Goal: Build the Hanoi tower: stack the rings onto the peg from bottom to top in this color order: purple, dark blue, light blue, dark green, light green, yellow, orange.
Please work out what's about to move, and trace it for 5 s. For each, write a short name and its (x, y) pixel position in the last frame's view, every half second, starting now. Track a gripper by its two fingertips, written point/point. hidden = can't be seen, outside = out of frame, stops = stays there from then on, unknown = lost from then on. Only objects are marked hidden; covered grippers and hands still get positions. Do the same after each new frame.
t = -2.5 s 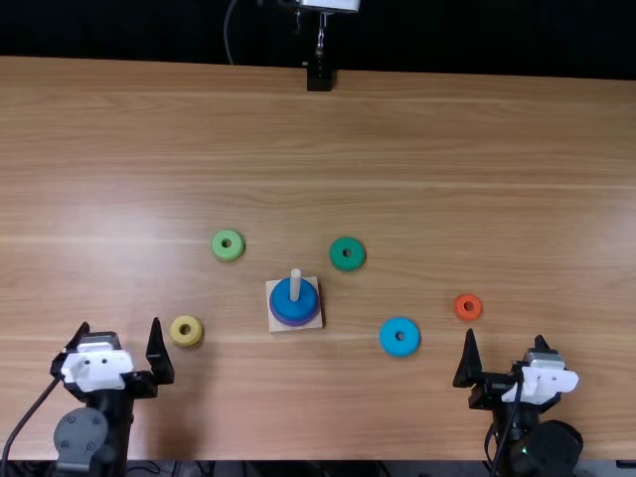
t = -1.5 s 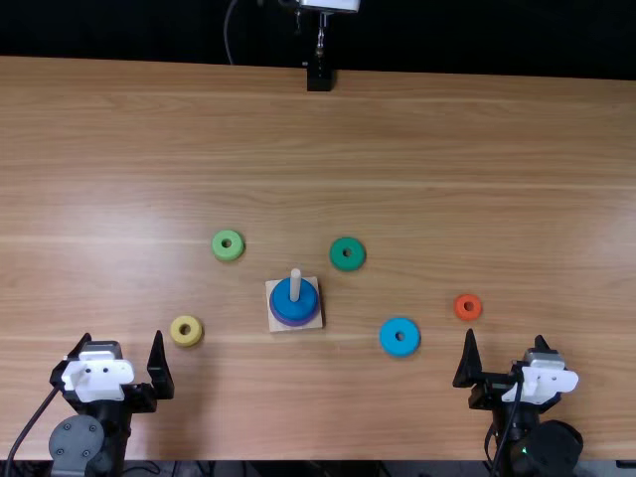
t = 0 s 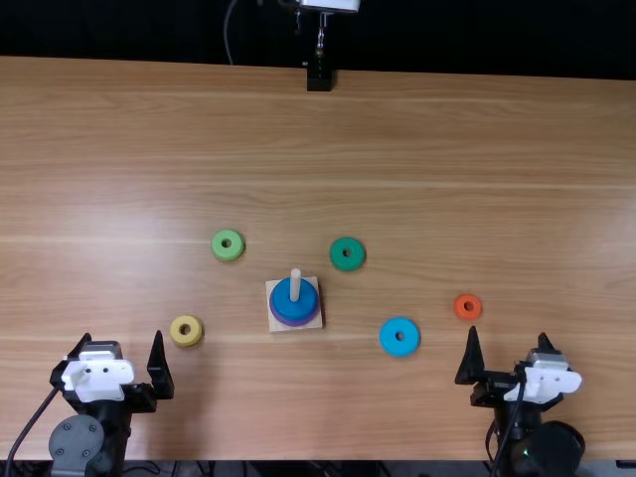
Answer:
robot's right gripper: (474, 322)/(540, 327) (518, 300)/(598, 307) (451, 273)/(524, 261) (410, 287)/(473, 271) (381, 322)/(438, 300) (369, 336)/(422, 314) (368, 342)/(421, 320) (369, 349)/(421, 328) (364, 339)/(416, 318) (365, 342)/(416, 321) (365, 327)/(406, 315)

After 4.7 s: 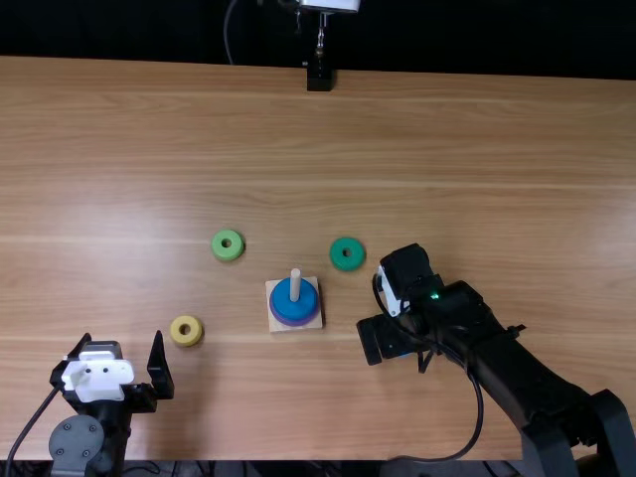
light blue ring: (399, 337) (397, 340) (397, 350) (402, 354) (402, 354) (401, 354) (401, 355) hidden hidden (341, 265) hidden
robot's right gripper: (364, 341)/(416, 323) (369, 325)/(400, 316) (372, 328)/(405, 317) (375, 349)/(422, 335) (376, 355)/(428, 339) (377, 354)/(425, 339) (375, 358)/(411, 344) (366, 326)/(404, 311) (356, 316)/(396, 291) (318, 281)/(357, 252) (289, 283)/(325, 252)

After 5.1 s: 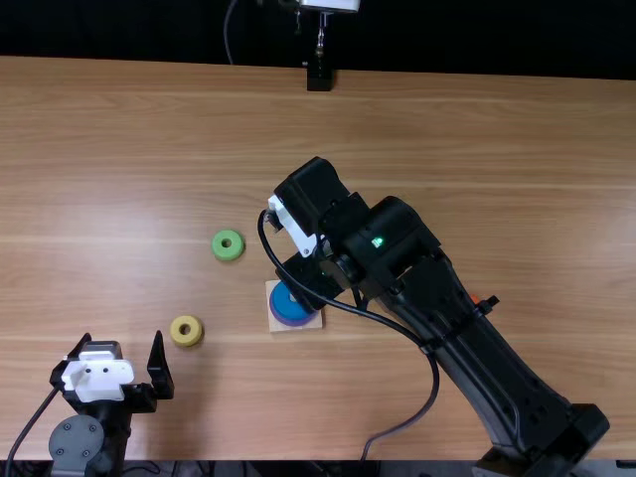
robot's right gripper: (288, 284)/(324, 252) (274, 285)/(308, 253) (271, 285)/(306, 253) (271, 287)/(304, 256) (258, 282)/(302, 242) (245, 239)/(305, 211) (292, 221)/(348, 201) (314, 236)/(365, 210) (319, 248)/(369, 223) (319, 251)/(369, 225) (323, 256)/(372, 231)

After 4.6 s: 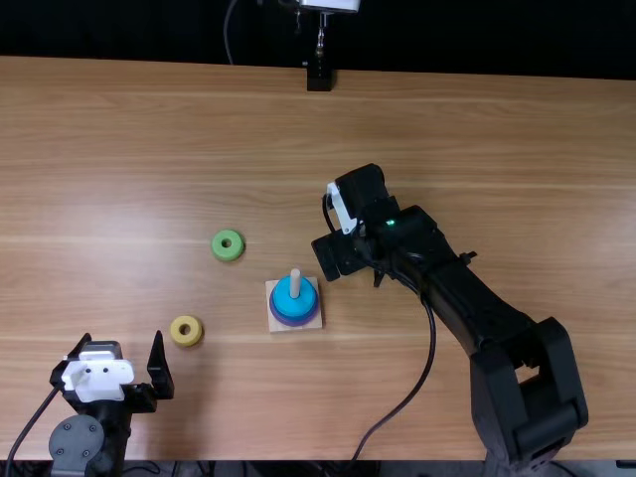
robot's right gripper: (319, 251)/(369, 226) (324, 257)/(373, 232) (326, 258)/(374, 233) (324, 258)/(373, 233) (321, 259)/(366, 237) (328, 255)/(357, 241) (329, 256)/(357, 242) (342, 264)/(364, 253) (344, 253)/(366, 242) (333, 261)/(374, 240) (329, 271)/(376, 247)

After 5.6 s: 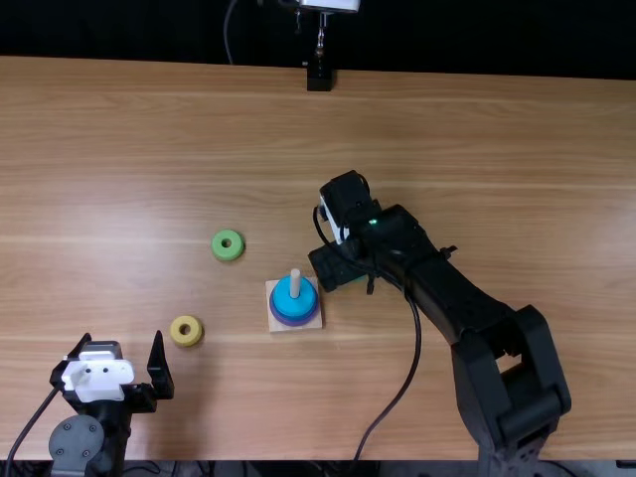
robot's right gripper: (320, 267)/(369, 242) (319, 269)/(368, 244) (317, 272)/(365, 247) (326, 268)/(355, 253) (327, 267)/(358, 251) (341, 259)/(375, 240) (315, 259)/(351, 236) (291, 273)/(325, 246) (283, 279)/(317, 250) (276, 282)/(311, 253) (275, 283)/(309, 255)

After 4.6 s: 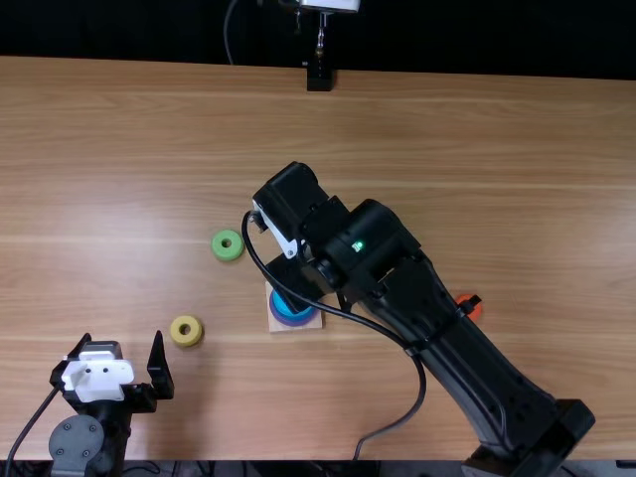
robot's right gripper: (276, 283)/(310, 254) (274, 283)/(308, 255) (268, 280)/(302, 252) (271, 284)/(304, 257) (270, 288)/(307, 256) (262, 290)/(310, 250) (244, 211)/(303, 177) (428, 162)/(502, 154) (500, 259)/(576, 263) (482, 310)/(549, 316) (473, 322)/(538, 327)

